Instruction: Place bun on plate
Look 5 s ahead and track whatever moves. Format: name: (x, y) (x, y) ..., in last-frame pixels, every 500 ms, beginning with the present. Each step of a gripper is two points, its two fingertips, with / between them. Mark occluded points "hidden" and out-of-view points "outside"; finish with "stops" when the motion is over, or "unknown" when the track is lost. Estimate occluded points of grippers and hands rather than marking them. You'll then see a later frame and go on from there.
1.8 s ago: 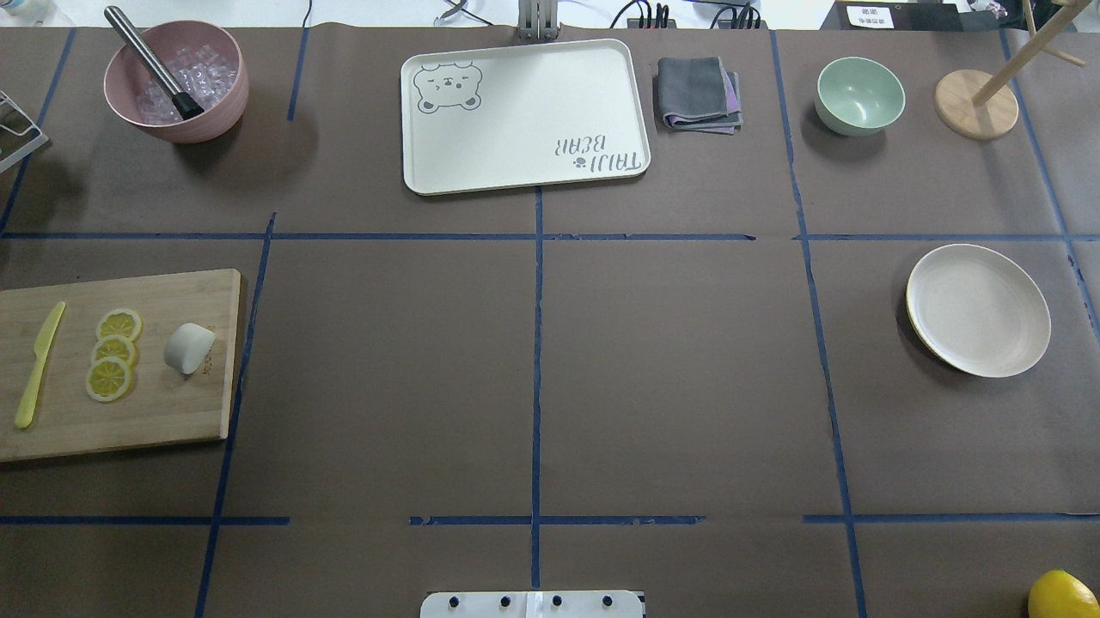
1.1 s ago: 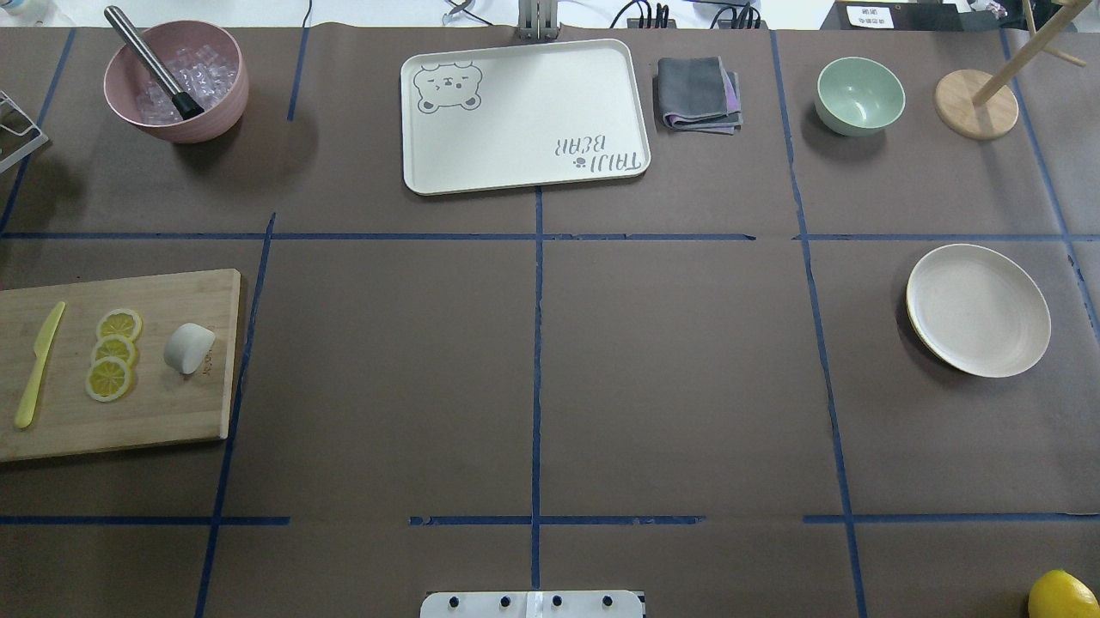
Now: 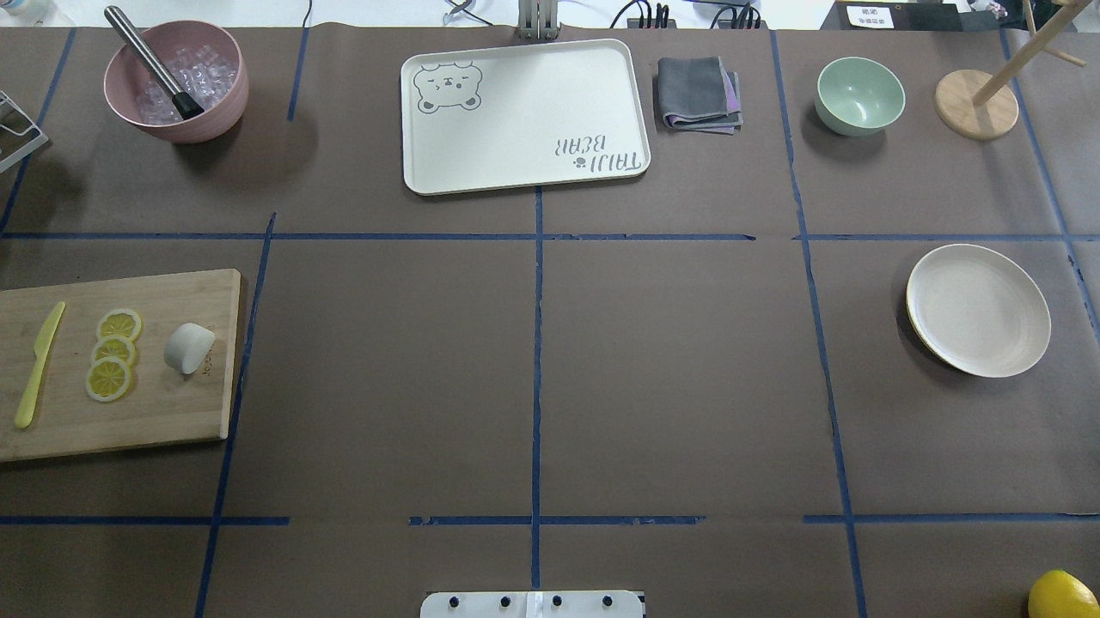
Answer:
round white plate: (978, 311) (978, 311) (978, 311) (978, 311) (967, 309) (904, 295) (699, 309) (570, 315) (542, 324) stops
robot's left gripper: outside outside outside outside outside outside outside outside outside outside (22, 310)/(83, 325)
robot's right gripper: outside (1065, 298)/outside (1033, 308)/(1086, 314) (1021, 317)/(1067, 321) (1031, 318)/(1037, 318) (968, 291)/(971, 291) (760, 307)/(762, 308) (631, 318)/(634, 319) (611, 326)/(614, 327) (602, 315)/(634, 324) (740, 249)/(796, 273)

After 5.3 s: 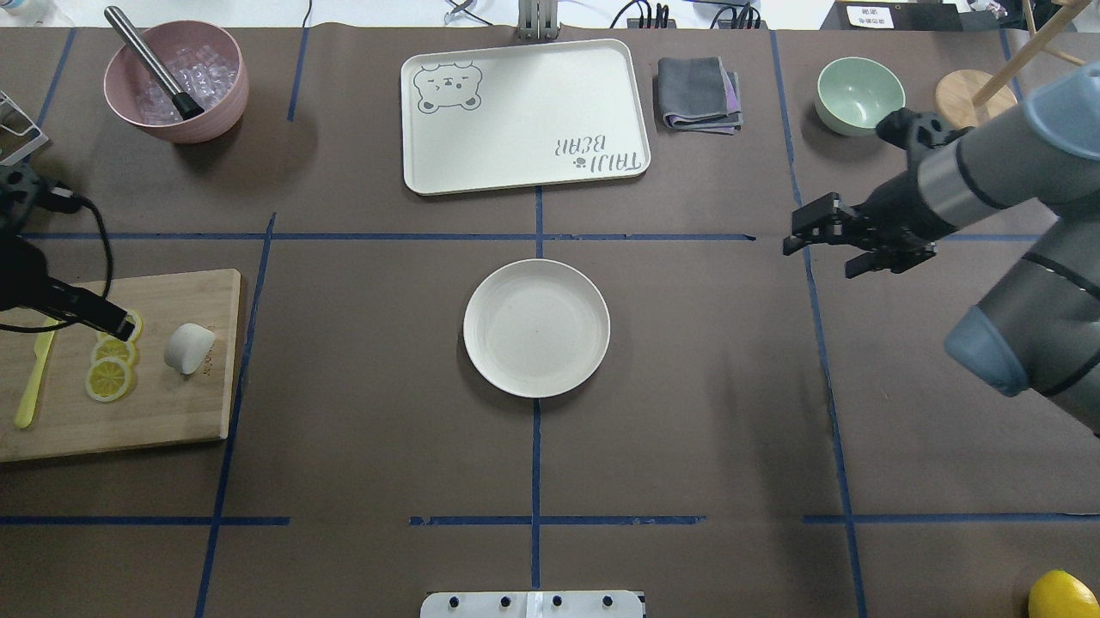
small white bun: (189, 348) (189, 348) (189, 348) (189, 348) (205, 345) (304, 318) (514, 353) (538, 339) (535, 330) stops
robot's left gripper: (108, 323)/(167, 345) (171, 335)/(226, 358) (174, 336)/(229, 359) (174, 341)/(222, 361) (197, 347)/(214, 354) (308, 321)/(319, 323) (506, 365)/(519, 365) (540, 342)/(553, 342) (534, 330)/(549, 330) (517, 327)/(562, 327) (467, 281)/(520, 280)
robot's right gripper: (837, 253)/(894, 269) (884, 263)/(941, 275) (885, 262)/(942, 274) (885, 263)/(942, 274) (887, 264)/(944, 275) (891, 264)/(948, 276) (904, 273)/(962, 285) (906, 274)/(963, 286) (905, 275)/(963, 286) (905, 274)/(962, 286) (930, 253)/(987, 267)

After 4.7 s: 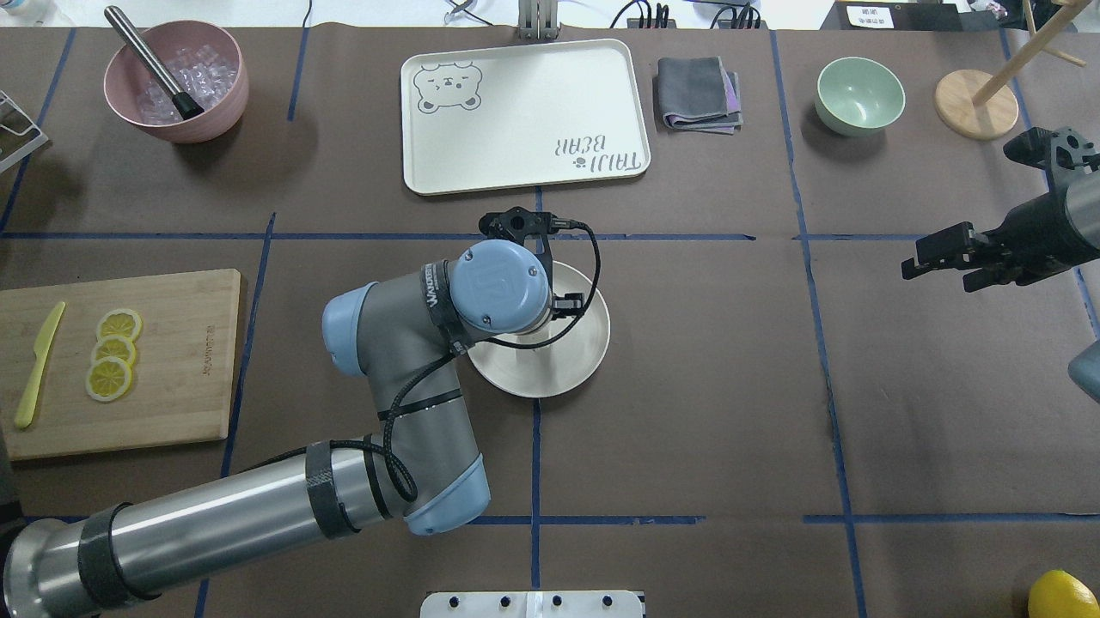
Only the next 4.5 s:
robot's left gripper: (507, 311)/(560, 310) (389, 259)/(442, 262) (112, 220)/(164, 236) outside outside outside outside outside outside outside
robot's right gripper: (907, 271)/(964, 283) (964, 235)/(1021, 249) outside outside outside outside outside outside outside outside

